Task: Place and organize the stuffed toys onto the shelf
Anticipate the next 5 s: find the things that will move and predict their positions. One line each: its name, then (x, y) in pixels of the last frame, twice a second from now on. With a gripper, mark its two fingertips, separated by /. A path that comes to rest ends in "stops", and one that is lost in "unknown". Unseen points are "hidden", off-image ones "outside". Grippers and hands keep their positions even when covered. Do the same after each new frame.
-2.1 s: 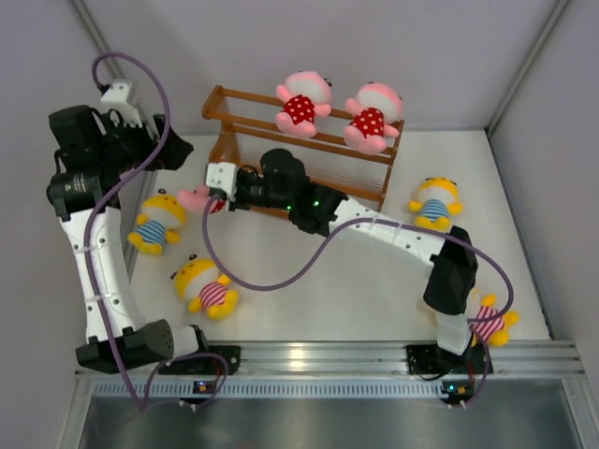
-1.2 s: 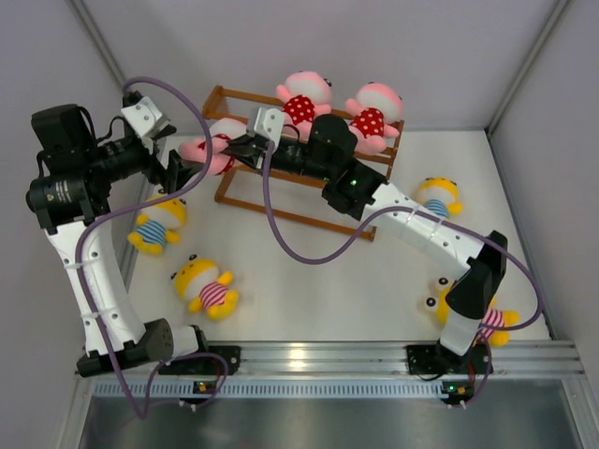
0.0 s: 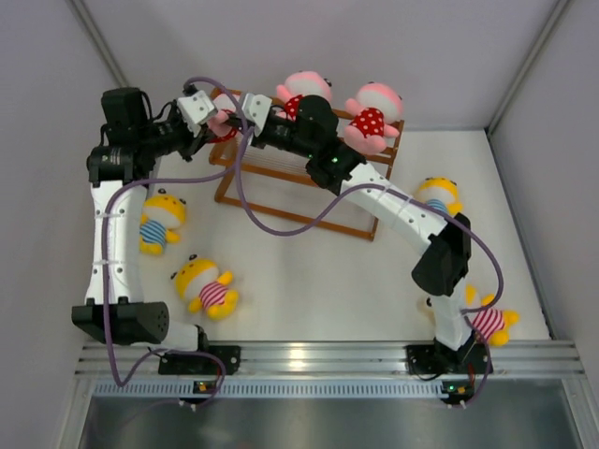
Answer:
pink plush in red polka-dot outfit: (222, 117) (229, 101) (237, 96) (240, 94) (238, 93) stops
robot's left gripper: (215, 130)/(218, 133) (213, 104)/(216, 107) (224, 112)/(227, 115) (225, 112)/(227, 115) (227, 108)/(229, 111) (228, 111)/(230, 114) (225, 106)/(236, 122) (215, 110)/(233, 134) (197, 109)/(223, 136) (177, 149)/(208, 168) (170, 199)/(200, 212)
robot's right gripper: (219, 119)/(219, 119) (224, 102)/(224, 102) (235, 110)/(235, 110) (236, 113)/(236, 113) (239, 114)/(241, 110) (245, 132)/(252, 117) (264, 132)/(275, 113) (275, 134)/(292, 110) (359, 136)/(388, 127) (442, 195)/(463, 205) (432, 218)/(450, 229)

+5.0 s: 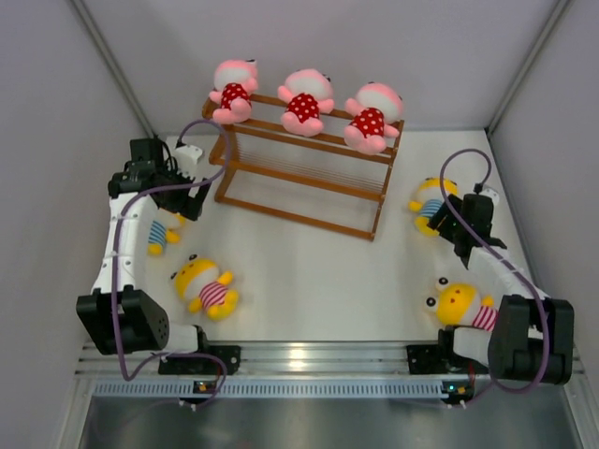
yellow plush with blue stripes: (435, 203) (430, 209) (418, 222) (385, 235) (358, 191) (339, 181) (351, 172) (349, 170) (349, 165) stops
robot's left gripper: (170, 200)/(200, 214) (170, 205)/(200, 217) (171, 206)/(200, 218) (172, 212)/(201, 224) (171, 212)/(200, 224) (170, 213)/(199, 224) (170, 212)/(199, 224) (169, 213)/(198, 224) (169, 213)/(198, 224) (168, 214)/(198, 225) (140, 219)/(171, 228)
robot's right gripper: (432, 219)/(450, 230) (444, 222)/(444, 222) (429, 235)/(429, 235) (407, 242)/(407, 242) (377, 208)/(377, 208) (349, 198)/(349, 198) (354, 187)/(354, 187) (352, 187)/(352, 187) (348, 180)/(348, 180) (343, 178)/(351, 185) (339, 181)/(357, 190)

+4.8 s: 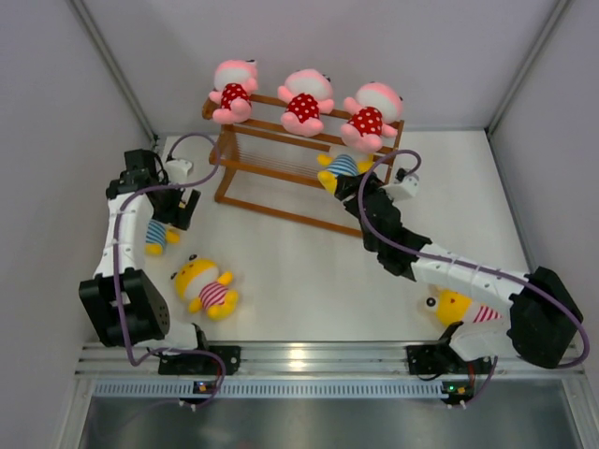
yellow plush with blue stripes: (158, 223) (159, 223) (168, 216) (185, 198) (198, 184) (200, 183) (206, 193) (229, 201) (256, 168) (269, 147) (274, 146)
robot's left gripper: (158, 215)/(188, 226) (128, 225)/(158, 232) (154, 233)/(154, 233) (172, 200)/(173, 200) (191, 206)/(191, 206) (193, 206)/(193, 206) (193, 206)/(193, 206) (168, 203)/(193, 203) (142, 198)/(172, 200) (143, 201)/(173, 203) (143, 204)/(173, 206)
robot's right gripper: (341, 176)/(356, 188) (340, 184)/(360, 192) (336, 191)/(357, 193) (243, 228)/(256, 205) (187, 246)/(194, 218) (194, 241)/(202, 217) (202, 218)/(202, 217) (228, 219)/(228, 219) (254, 177)/(254, 177) (265, 155)/(265, 155) (267, 154)/(268, 154)

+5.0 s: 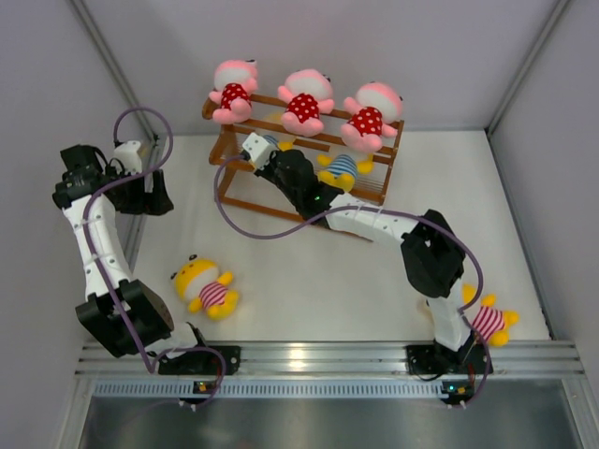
yellow plush with pink stripes: (205, 286) (205, 286) (205, 287) (209, 288) (219, 262) (223, 265) (249, 254) (270, 217) (275, 192) (279, 189) (283, 190)
robot's left gripper: (143, 204)/(173, 207) (144, 206)/(174, 208) (176, 256)/(200, 266) (200, 276)/(206, 280) (216, 247)/(216, 247) (224, 249)/(224, 250) (200, 224)/(217, 237) (181, 223)/(201, 233) (179, 224)/(200, 234) stops
robot's right gripper: (269, 153)/(269, 153) (268, 169)/(281, 153) (264, 164)/(282, 143) (257, 188)/(274, 163) (249, 270)/(250, 242) (243, 286)/(243, 266) (260, 267)/(260, 267) (274, 228)/(274, 228) (275, 202)/(275, 202) (279, 199)/(279, 199) (272, 205)/(283, 196)

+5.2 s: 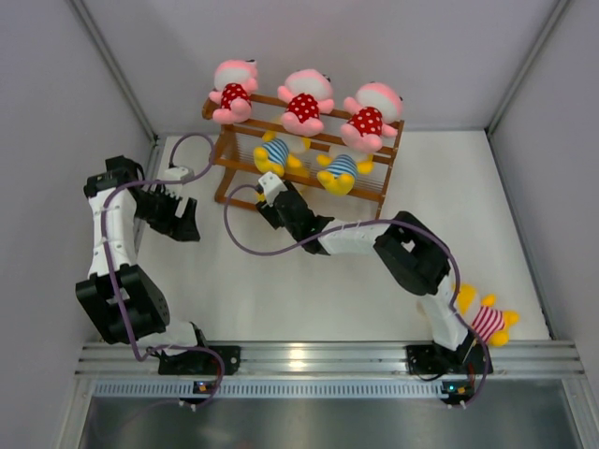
yellow plush with pink stripes: (472, 311) (472, 311) (472, 311) (472, 311) (464, 307) (421, 285) (346, 254) (283, 237) (278, 231) (287, 244) (298, 260)
robot's left gripper: (180, 229)/(200, 239) (180, 229)/(200, 239) (179, 228)/(199, 240) (178, 228)/(199, 240) (177, 228)/(198, 241) (189, 234)/(206, 246) (240, 239)/(251, 259) (252, 243)/(261, 263) (252, 243)/(253, 244) (260, 251)/(260, 252) (273, 262)/(272, 264)
robot's right gripper: (270, 208)/(285, 196) (269, 209)/(288, 193) (323, 250)/(346, 237) (386, 260)/(422, 261) (451, 278)/(477, 304) (439, 277)/(439, 277) (323, 241)/(323, 241) (280, 225)/(280, 225) (258, 228)/(279, 232) (314, 238)/(335, 216) (325, 272)/(336, 244)

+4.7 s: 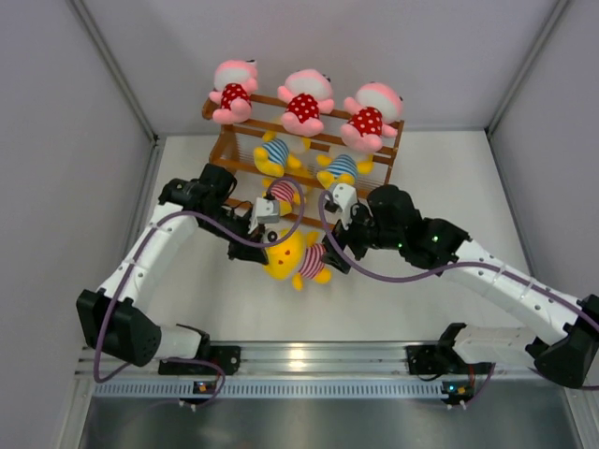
yellow plush with pink stripes: (294, 256) (303, 263) (304, 265) (306, 268) (318, 261) (335, 247) (343, 237) (341, 237) (340, 238) (339, 228) (338, 216)
robot's left gripper: (269, 260)/(269, 262) (276, 267)/(276, 269) (277, 256)/(276, 264) (272, 260)/(272, 260) (266, 234)/(272, 261) (246, 226)/(259, 254) (243, 226)/(256, 253) (242, 228)/(255, 256) (234, 231)/(249, 258) (205, 233)/(226, 255) (200, 233)/(221, 254)
robot's right gripper: (321, 258)/(335, 230) (319, 274)/(329, 247) (320, 277)/(320, 277) (323, 281)/(323, 281) (335, 283)/(335, 283) (350, 265)/(350, 265) (346, 255)/(348, 256) (344, 252)/(363, 258) (339, 274)/(353, 252) (348, 279)/(353, 257) (345, 245)/(345, 245)

